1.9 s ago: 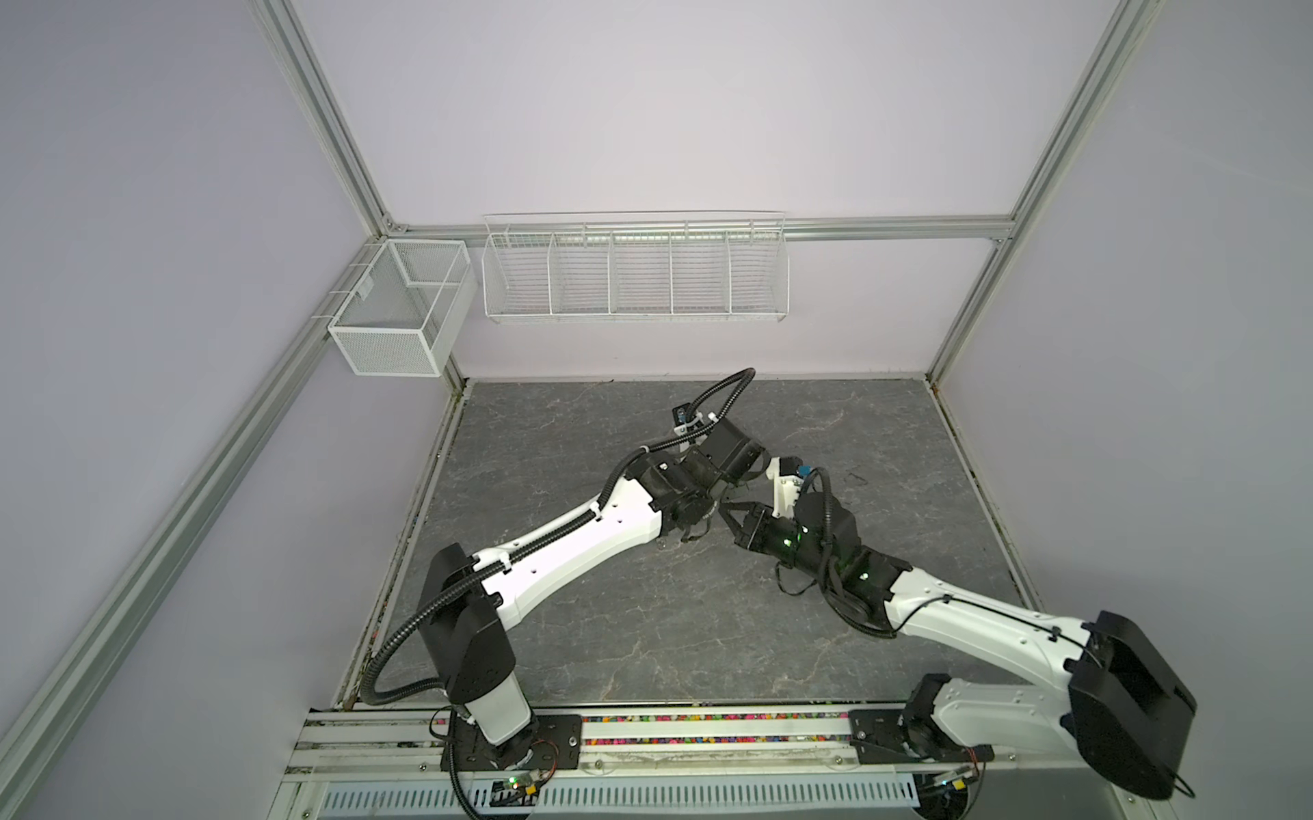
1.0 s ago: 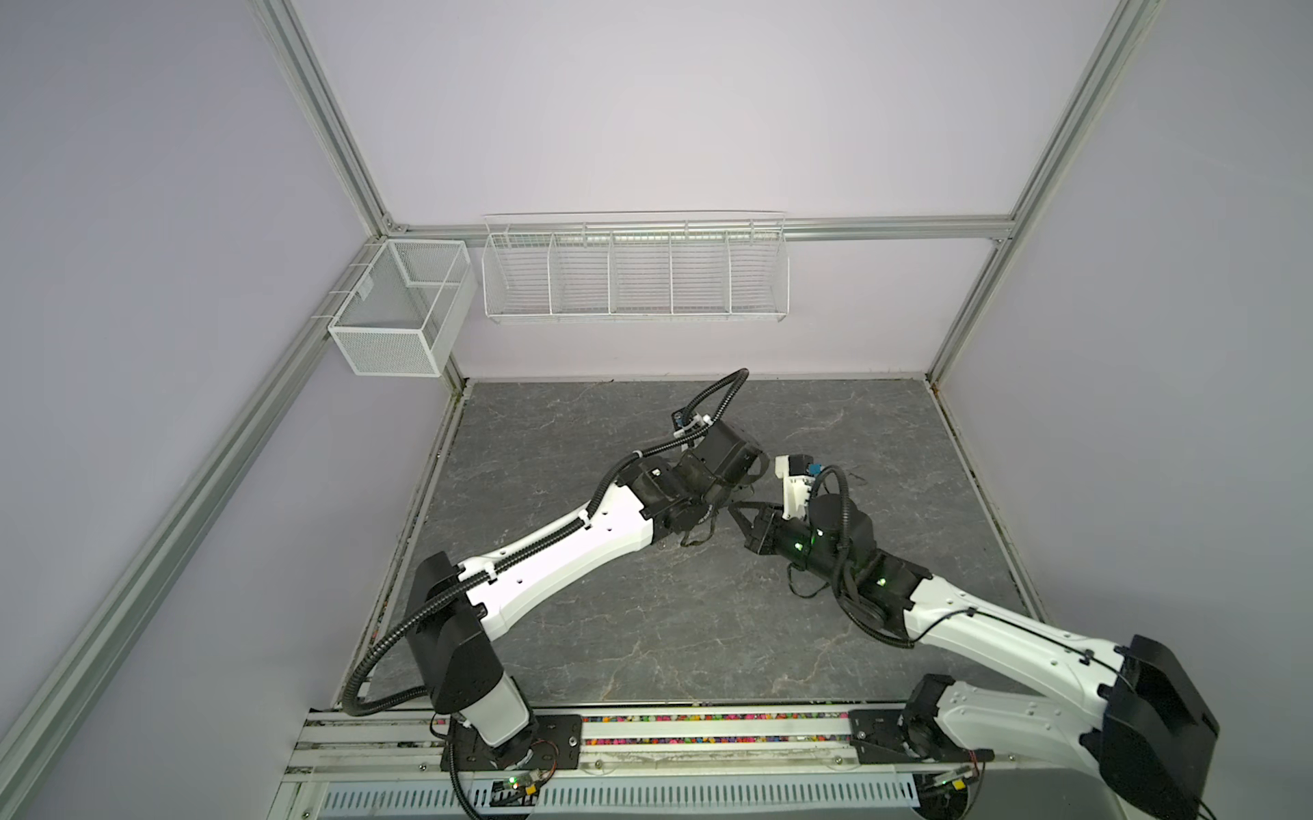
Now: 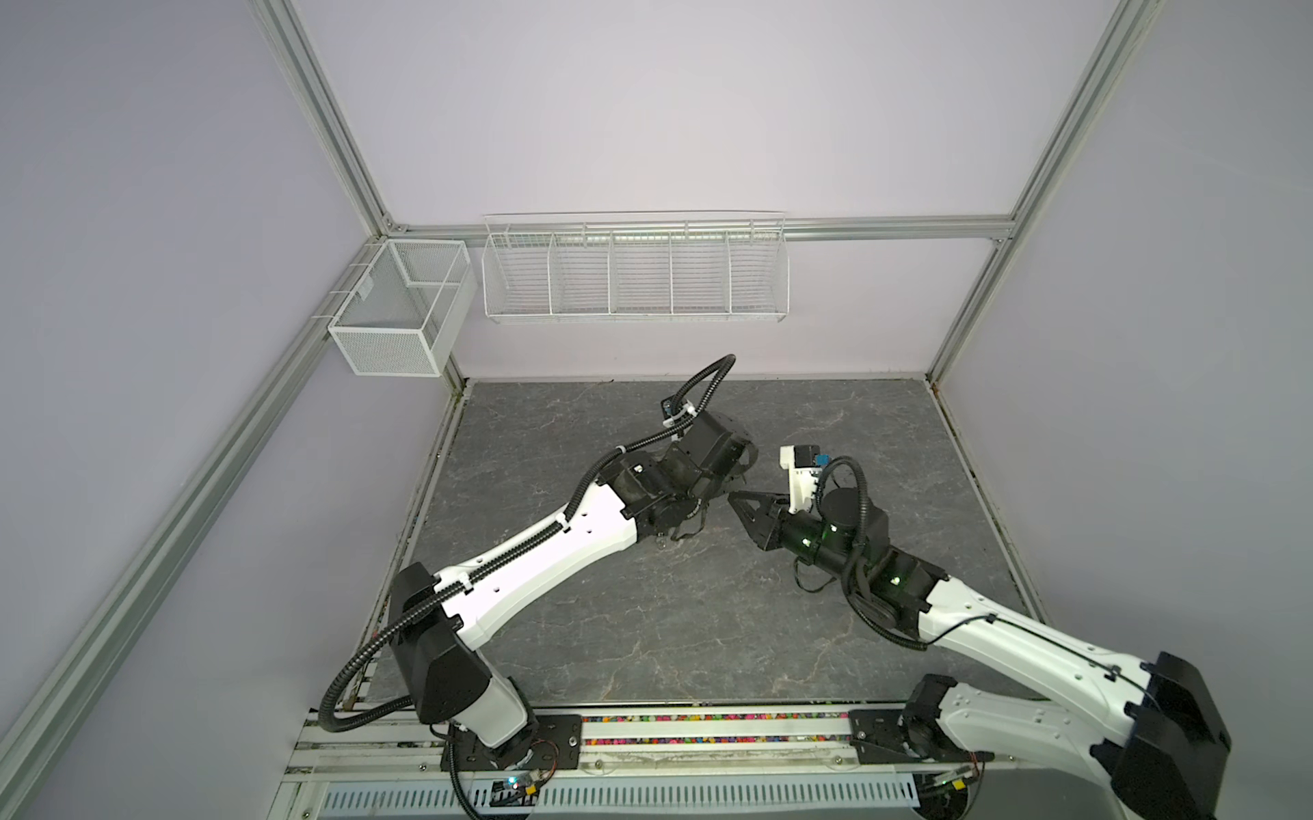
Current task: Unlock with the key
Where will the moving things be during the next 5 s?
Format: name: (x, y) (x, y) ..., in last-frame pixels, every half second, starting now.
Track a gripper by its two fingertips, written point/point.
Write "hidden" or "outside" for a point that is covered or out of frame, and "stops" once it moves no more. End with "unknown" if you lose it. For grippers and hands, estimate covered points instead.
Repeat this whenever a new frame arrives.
small black padlock: hidden hidden hidden hidden hidden hidden hidden (718, 442) (715, 446) (688, 482) (684, 492)
robot's left gripper: (712, 467)/(728, 461) (709, 462)/(725, 456) (709, 463)/(725, 456) (711, 464)/(727, 458) (712, 466)/(729, 459) (717, 465)/(733, 459) (712, 465)/(728, 458) (718, 451)/(730, 442) (715, 450)/(728, 442) (669, 477)/(685, 478) (679, 494)/(694, 501)
robot's right gripper: (729, 496)/(737, 495) (730, 492)/(736, 492) (727, 478)/(731, 478) (724, 478)/(727, 478) (724, 478)/(726, 478) (724, 477)/(726, 477) (722, 475)/(723, 475) (726, 458)/(726, 459) (723, 462)/(731, 465) (734, 468)/(762, 462) (703, 485)/(742, 467)

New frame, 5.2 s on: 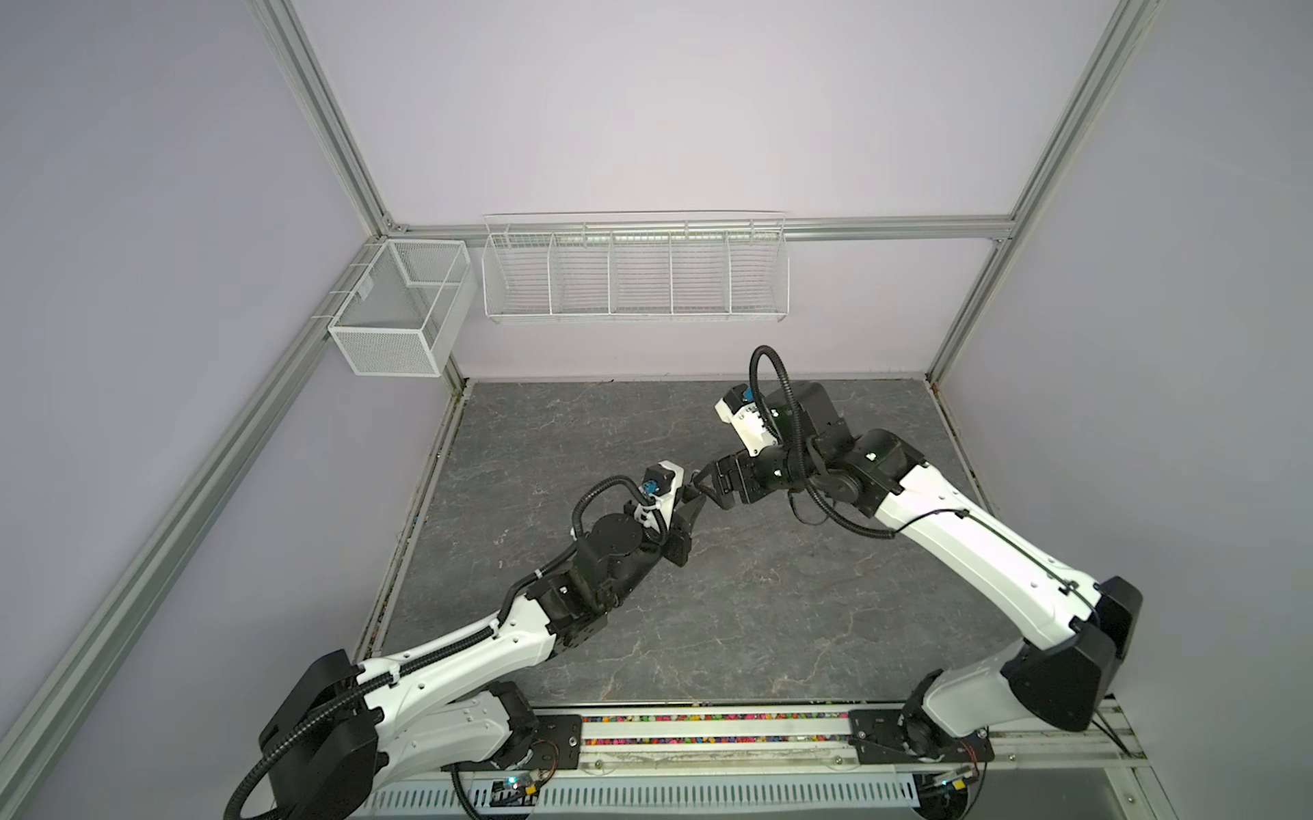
small black padlock: (689, 490) (697, 491) (704, 494) (707, 494) (709, 493) (712, 490) hidden hidden hidden hidden (718, 527)
robot's left gripper: (687, 489)/(702, 497) (691, 490)/(706, 499) (697, 495)/(711, 505) (695, 495)/(710, 504) (688, 487)/(703, 494) (706, 505)/(721, 506) (715, 521)/(730, 521) (713, 530)/(727, 529) (707, 530)/(731, 528) (675, 473)/(729, 464) (465, 499)/(515, 474)
robot's right gripper: (696, 482)/(736, 463) (698, 471)/(743, 450) (706, 476)/(750, 455) (718, 479)/(761, 461) (753, 488)/(799, 474) (794, 515)/(840, 518) (810, 509)/(855, 519) (818, 506)/(864, 518) (823, 503)/(868, 517) (847, 494)/(892, 508) (914, 505)/(962, 525)

